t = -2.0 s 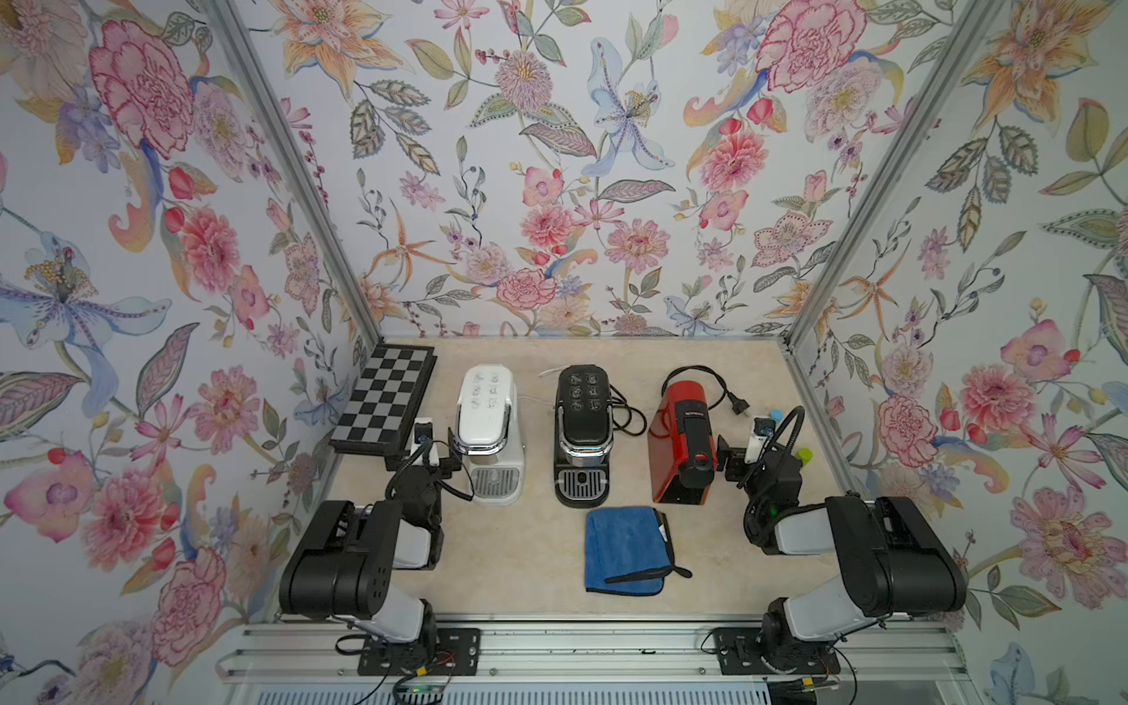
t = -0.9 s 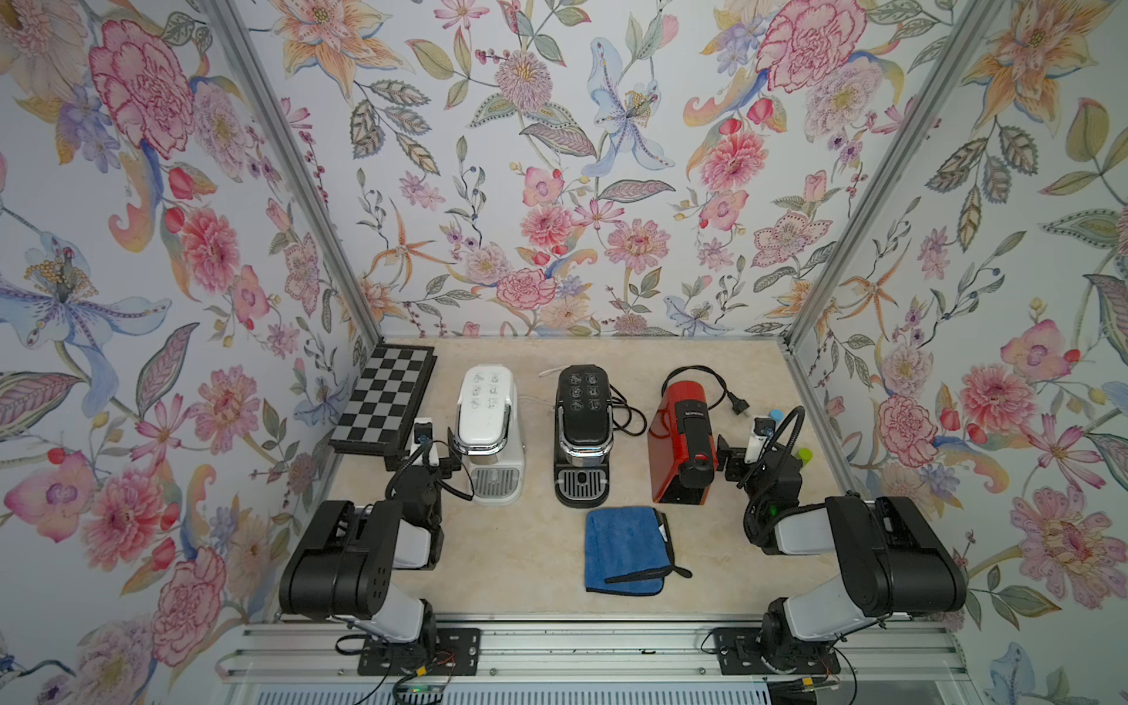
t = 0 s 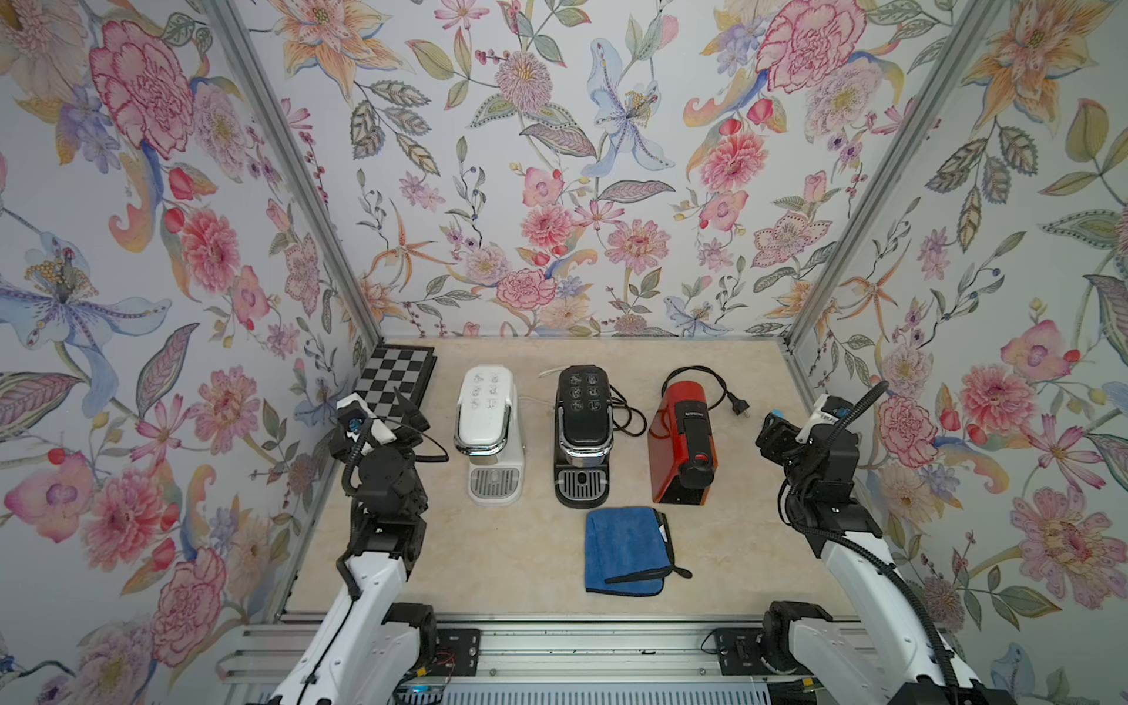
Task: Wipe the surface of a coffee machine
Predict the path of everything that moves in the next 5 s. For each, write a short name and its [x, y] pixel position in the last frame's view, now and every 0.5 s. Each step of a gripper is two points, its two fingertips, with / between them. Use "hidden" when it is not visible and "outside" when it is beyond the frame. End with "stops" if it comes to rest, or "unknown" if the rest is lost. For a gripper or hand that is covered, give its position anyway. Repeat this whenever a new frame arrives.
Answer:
blue cloth: [628, 550] [628, 550] [628, 550] [623, 547] [619, 545] [617, 541] [615, 495] [668, 440] [700, 414] [693, 433] [689, 410]
left gripper: [354, 404]/[402, 393] [381, 390]/[425, 382] [418, 382]/[451, 370] [427, 387]/[456, 374] [437, 391]/[460, 377] [441, 391]/[463, 375] [459, 371]/[497, 367] [546, 379]/[581, 383] [616, 404]/[645, 409] [647, 418]/[671, 423] [649, 418]/[674, 425]
right gripper: [765, 418]/[790, 419] [680, 434]/[691, 464] [629, 522]/[649, 545] [611, 528]/[627, 551] [592, 534]/[606, 557] [599, 539]/[606, 548] [624, 505]/[629, 513] [676, 449]/[679, 460] [707, 429]/[708, 440] [699, 448]/[701, 458] [696, 422]/[697, 433]

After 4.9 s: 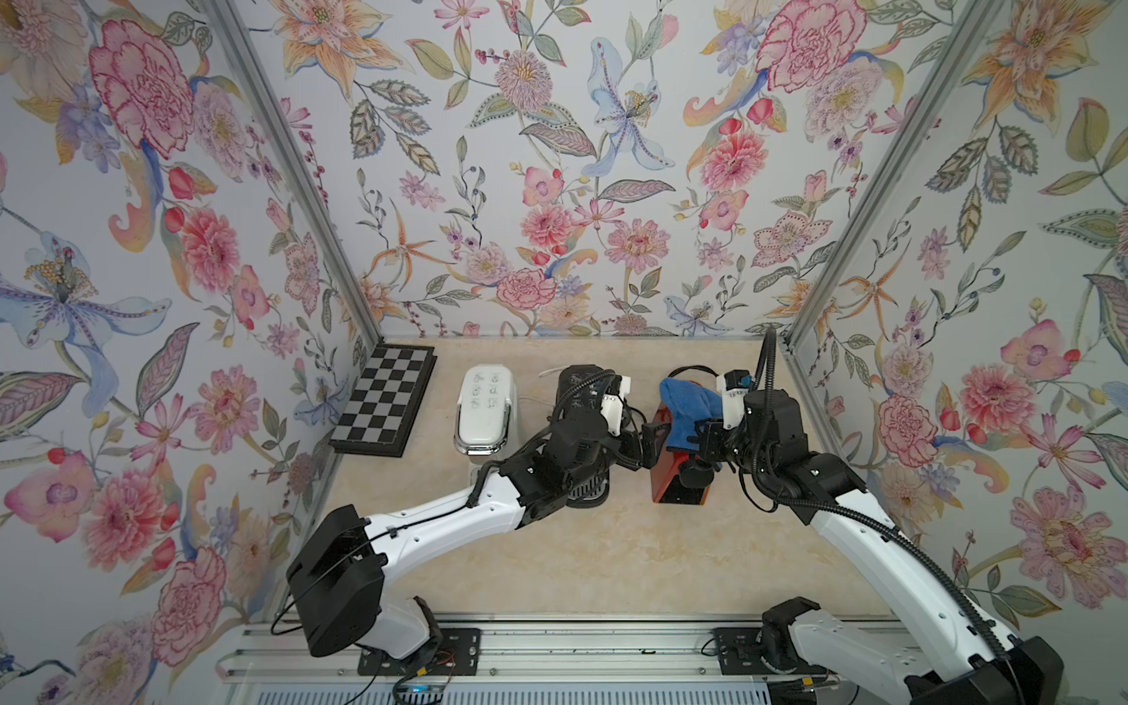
blue cloth: [689, 414] [687, 391] [687, 395] [702, 402] [694, 428] [694, 400] [700, 399] [707, 425] [728, 427] [728, 461] [721, 471]
left gripper: [647, 418]/[671, 425] [659, 419]/[682, 427] [666, 435]/[689, 442] [680, 458]/[710, 471] [679, 469]/[708, 479] [680, 465]/[712, 474] [680, 456]/[712, 467] [678, 455]/[710, 466] [677, 450]/[710, 462] [675, 439]/[709, 451] [674, 436]/[707, 449]
right gripper: [696, 427]/[698, 437] [693, 404]/[694, 414] [693, 407]/[694, 418] [707, 414]/[708, 425] [700, 442]/[702, 453] [698, 412]/[700, 423] [705, 411]/[707, 422] [711, 440]/[712, 451] [731, 438]/[732, 447] [725, 466]/[726, 475] [715, 477]/[715, 486]

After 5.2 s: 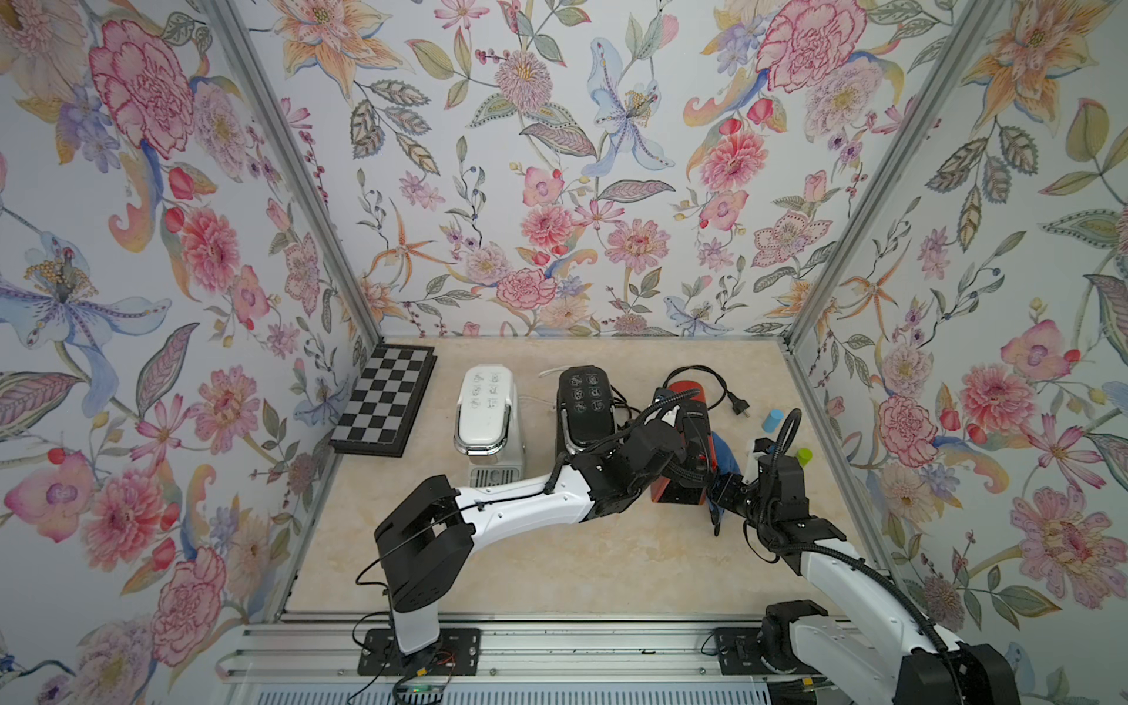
blue cloth: [719, 472] [714, 475] [712, 475] [715, 441] [712, 428] [711, 462] [715, 439] [713, 434] [709, 465] [707, 475] [722, 422]
right gripper: [712, 479]/[712, 488] [707, 482]/[707, 491] [706, 481]/[706, 490] [712, 445]/[712, 453] [712, 430]/[712, 439] [709, 466]/[709, 475] [713, 444]/[712, 453] [711, 438]/[711, 447] [707, 470]/[707, 479] [707, 481]/[705, 489] [725, 432]/[723, 440]

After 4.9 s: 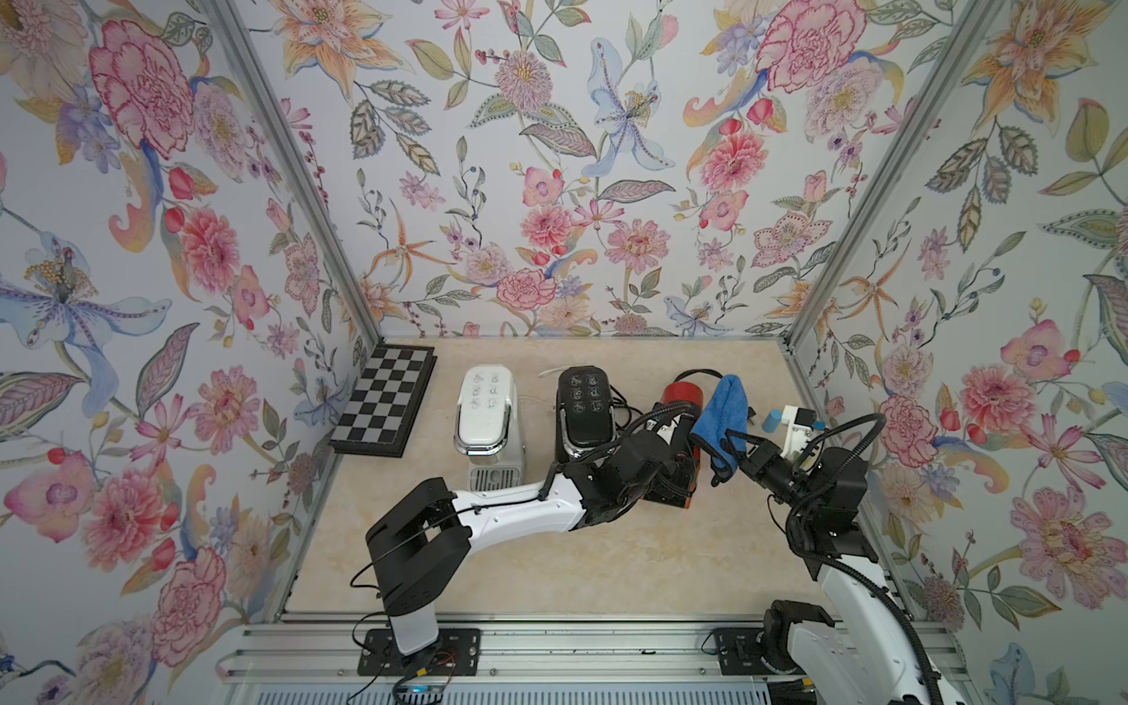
blue cloth: [723, 421] [715, 427] [708, 456] [718, 423] [715, 389] [708, 376] [702, 385] [696, 395] [694, 379] [689, 356] [693, 395]
right gripper: [726, 432]/[724, 441] [716, 430]/[716, 439] [708, 457]/[708, 466] [722, 427]/[721, 436] [721, 393]/[720, 401] [715, 378]/[715, 387] [709, 390]/[709, 399] [703, 401]/[703, 410] [702, 384]/[702, 392] [696, 361]/[696, 370] [702, 400]/[702, 409]

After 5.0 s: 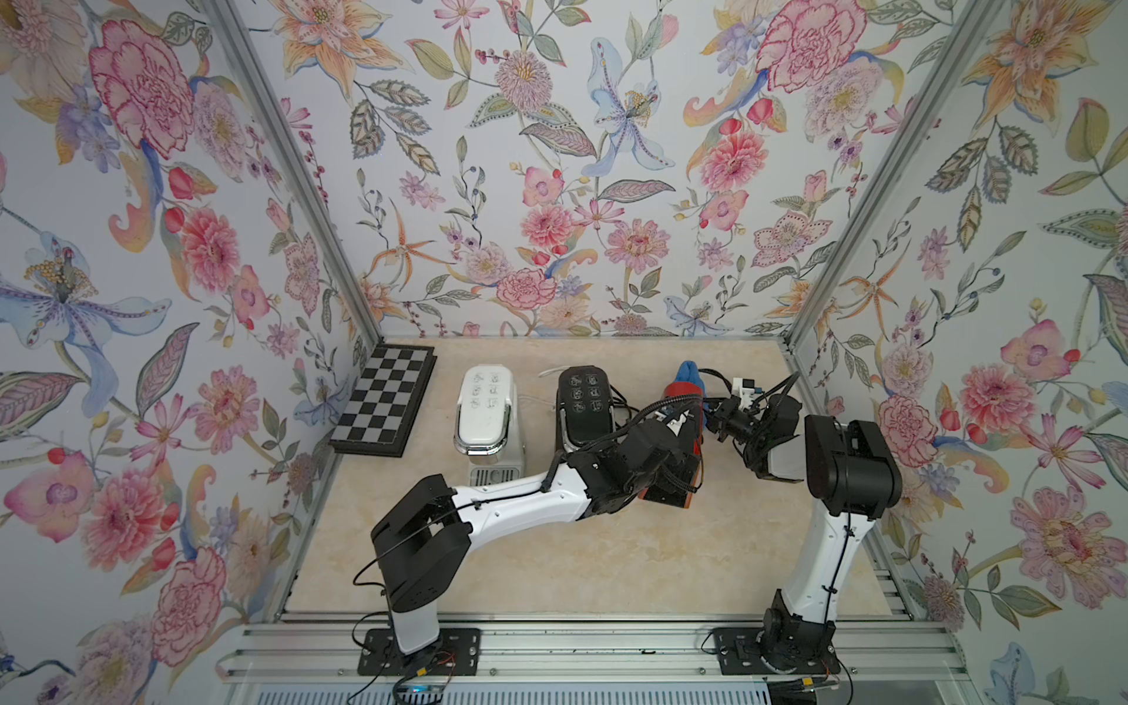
blue cloth: [693, 395] [689, 390] [689, 370] [689, 393] [696, 407] [705, 416] [714, 425] [712, 436] [710, 448] [722, 440] [720, 423]
right gripper: [702, 400]/[702, 409] [700, 395]/[700, 404] [698, 377]/[698, 386] [697, 402]/[697, 411] [700, 415]/[700, 424] [705, 424]/[705, 432] [710, 432]/[710, 441] [707, 442]/[707, 450] [703, 451]/[703, 460] [715, 447]/[715, 456] [714, 429]/[714, 438]

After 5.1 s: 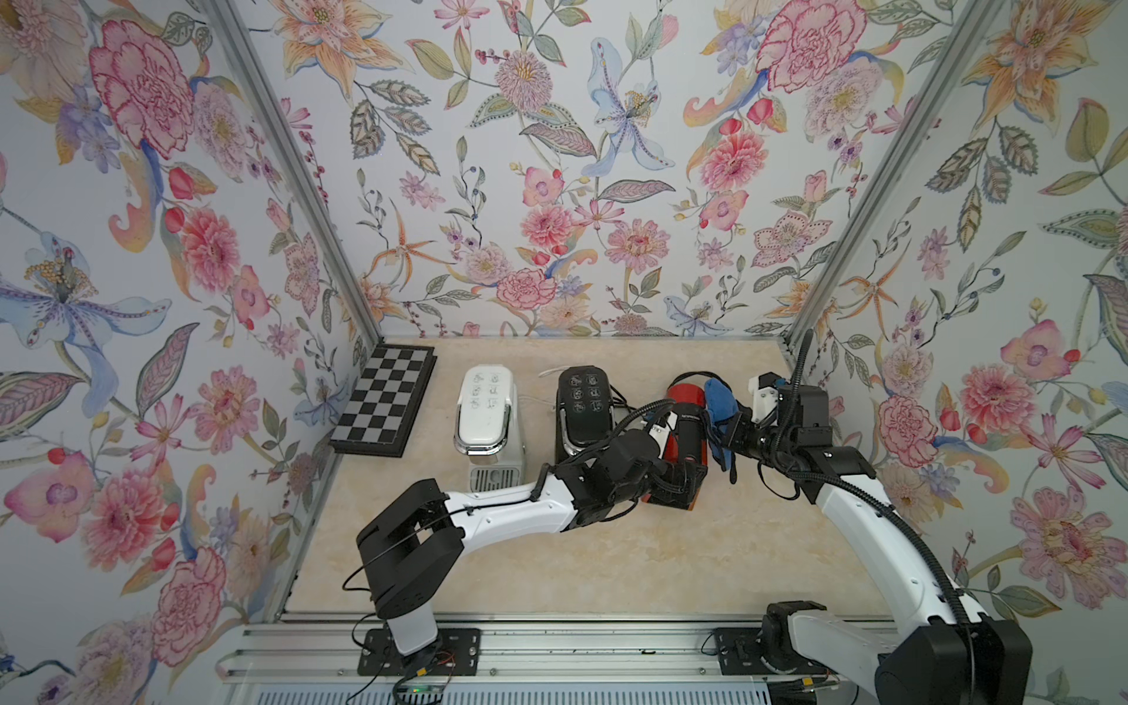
blue cloth: [719, 419] [717, 419] [730, 414] [738, 408] [721, 406] [700, 413] [691, 411] [673, 405] [663, 402] [668, 432] [675, 425]
left gripper: [673, 458]/[703, 472] [675, 467]/[705, 479] [710, 469]/[739, 485] [719, 467]/[745, 481] [699, 411]/[726, 420] [690, 378]/[716, 381] [686, 389]/[707, 393] [678, 382]/[689, 386] [668, 382]/[675, 386] [679, 423]/[684, 428] [687, 414]/[693, 419]
right gripper: [714, 425]/[714, 434] [712, 425]/[712, 434] [726, 419]/[726, 428] [739, 413]/[739, 422] [725, 415]/[726, 424] [704, 421]/[706, 433] [701, 420]/[703, 435] [700, 417]/[702, 439] [726, 407]/[733, 432] [703, 423]/[717, 453] [702, 421]/[716, 451]

